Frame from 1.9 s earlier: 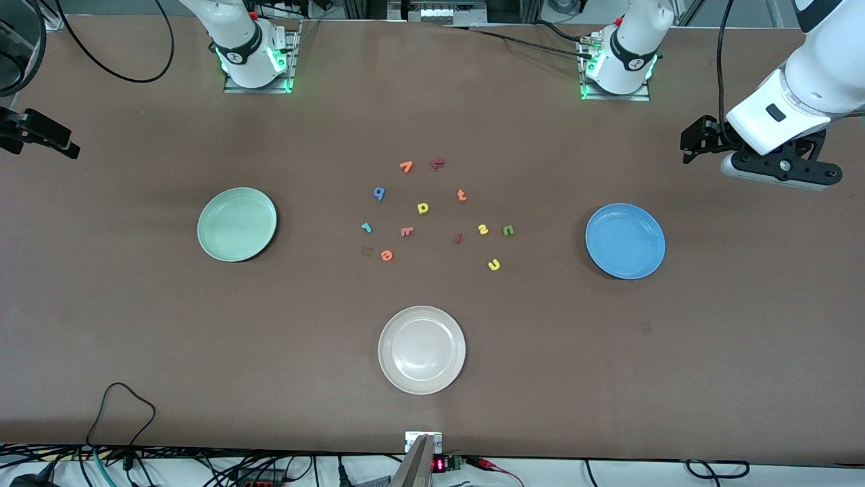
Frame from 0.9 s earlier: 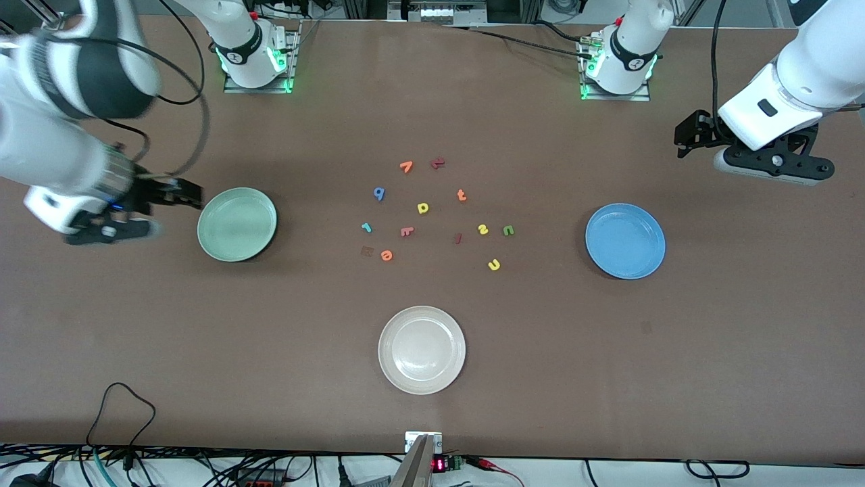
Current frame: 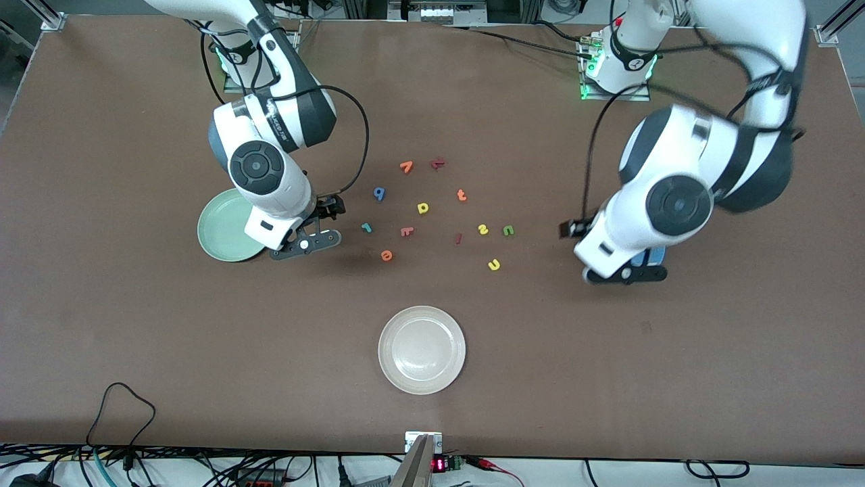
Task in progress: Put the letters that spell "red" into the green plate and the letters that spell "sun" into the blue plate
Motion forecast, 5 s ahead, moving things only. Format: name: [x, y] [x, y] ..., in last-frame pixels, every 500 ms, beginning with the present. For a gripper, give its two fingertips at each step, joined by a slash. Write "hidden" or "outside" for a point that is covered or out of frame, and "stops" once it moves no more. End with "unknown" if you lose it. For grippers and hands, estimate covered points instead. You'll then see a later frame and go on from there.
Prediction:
robot's left gripper: [573, 231]/[619, 229] [530, 261]/[565, 245] [512, 278]/[545, 259] [498, 280]/[524, 263] [494, 274]/[513, 262] [484, 267]/[500, 255] [488, 268]/[504, 257] [487, 268]/[503, 258] [487, 269]/[501, 260] [496, 265]/[504, 260] [567, 249]/[578, 246]
robot's right gripper: [290, 227]/[330, 216] [323, 233]/[345, 226] [355, 235]/[377, 229] [354, 236]/[373, 230] [354, 233]/[372, 228] [356, 233]/[371, 229] [363, 232]/[370, 230] [363, 236]/[367, 235] [288, 262]/[292, 261] [225, 249]/[229, 249] [239, 225]/[243, 225]

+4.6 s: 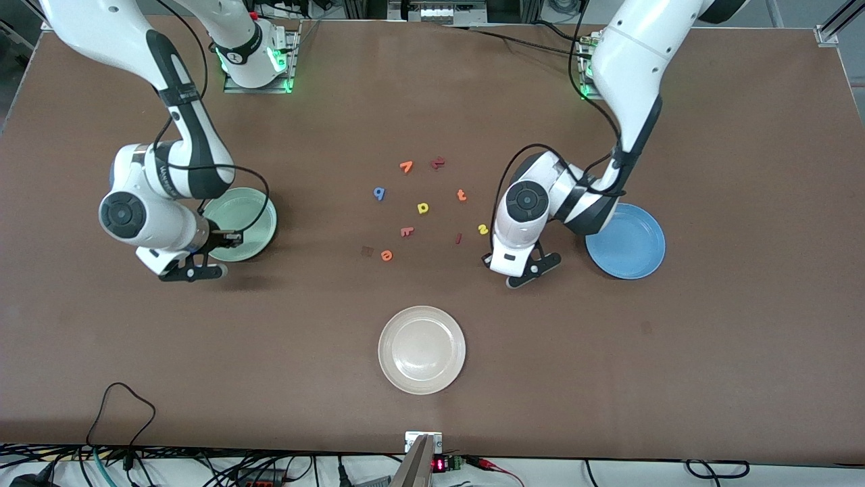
robot's left gripper: [503, 262]/[511, 257] [585, 247]/[596, 245] [629, 250]/[640, 250] [619, 248]/[642, 250] [574, 244]/[613, 246] [518, 233]/[548, 237] [502, 232]/[525, 236] [496, 230]/[518, 234] [499, 231]/[514, 234] [505, 234]/[514, 237] [553, 250]/[563, 253]
robot's right gripper: [228, 244]/[232, 244] [240, 224]/[244, 223] [222, 231]/[241, 231] [254, 230]/[291, 221] [327, 216]/[352, 208] [358, 199]/[376, 195] [366, 204]/[383, 201] [371, 201]/[389, 198] stops

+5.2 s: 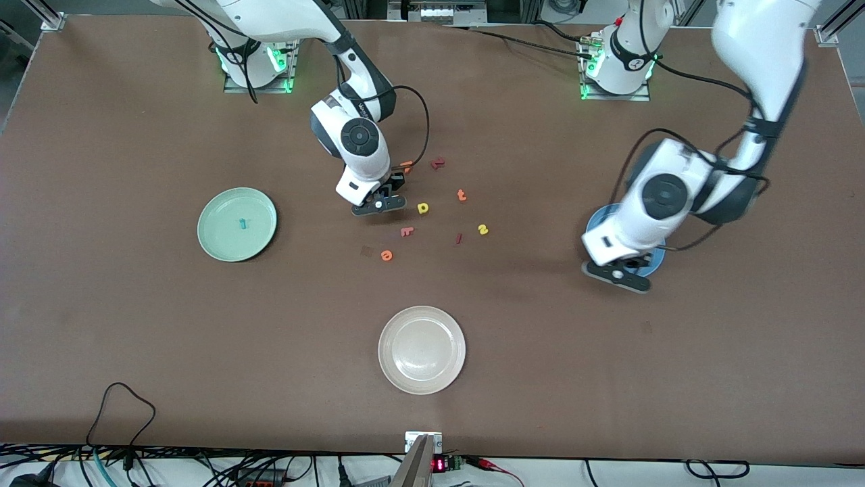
robot's left gripper: [600, 261]/[611, 264] [620, 252]/[629, 256] [600, 252]/[630, 264] [528, 237]/[566, 237] [476, 227]/[510, 218] [478, 233]/[511, 223] [476, 233]/[503, 225] [478, 233]/[498, 226] [484, 233]/[492, 231] [546, 246]/[554, 243] [613, 243]/[622, 241]
robot's right gripper: [374, 196]/[385, 194] [350, 222]/[361, 221] [235, 245]/[247, 246] [226, 220]/[238, 221] [216, 225]/[228, 226] [208, 232]/[236, 232] [265, 255]/[304, 246] [342, 261]/[373, 248] [374, 248]/[392, 239] [378, 256]/[395, 248] [378, 258]/[395, 250]

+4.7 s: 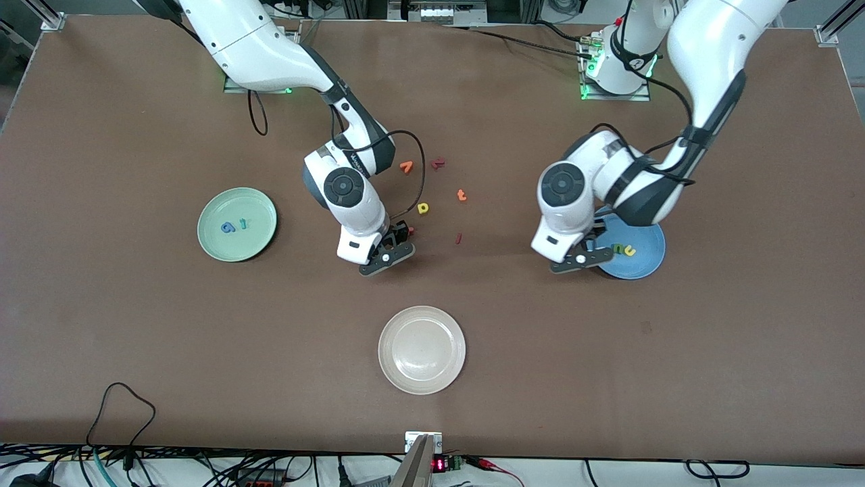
orange letter e: hidden hidden hidden hidden hidden [295, 277] hidden hidden hidden [253, 229] [253, 229]
robot's left gripper: [573, 245]/[582, 243] [621, 242]/[630, 241] [625, 245]/[637, 244] [620, 253]/[657, 252] [611, 238]/[655, 237] [603, 208]/[654, 204] [650, 201]/[701, 205] [672, 204]/[725, 213] [697, 208]/[750, 218] [713, 183]/[768, 193] [710, 177]/[765, 188]
robot's right gripper: [378, 257]/[395, 248] [378, 259]/[395, 251] [381, 258]/[391, 253] [381, 259]/[391, 255] [351, 270]/[361, 266] [251, 262]/[263, 262] [255, 226]/[265, 225] [250, 218]/[261, 218] [228, 231]/[252, 233] [162, 229]/[207, 234] [37, 209]/[87, 220]

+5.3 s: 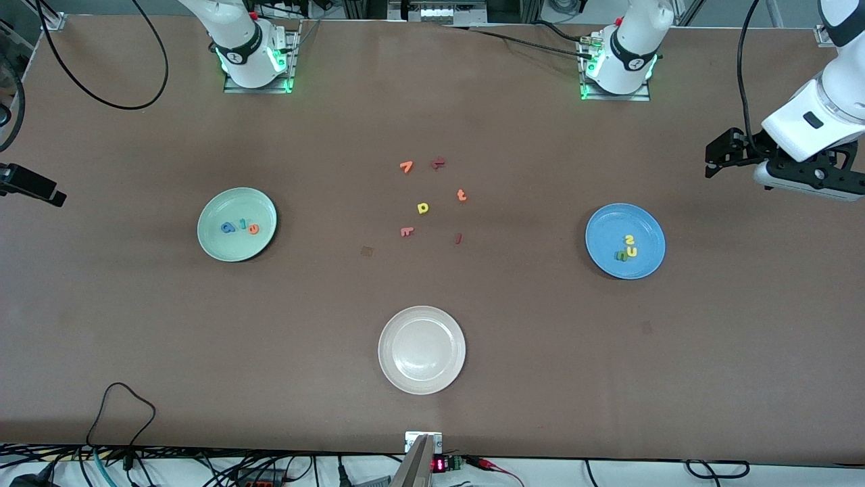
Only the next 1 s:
robot's right gripper: [11, 191]/[62, 201] [38, 167]/[88, 173] [40, 148]/[91, 152]

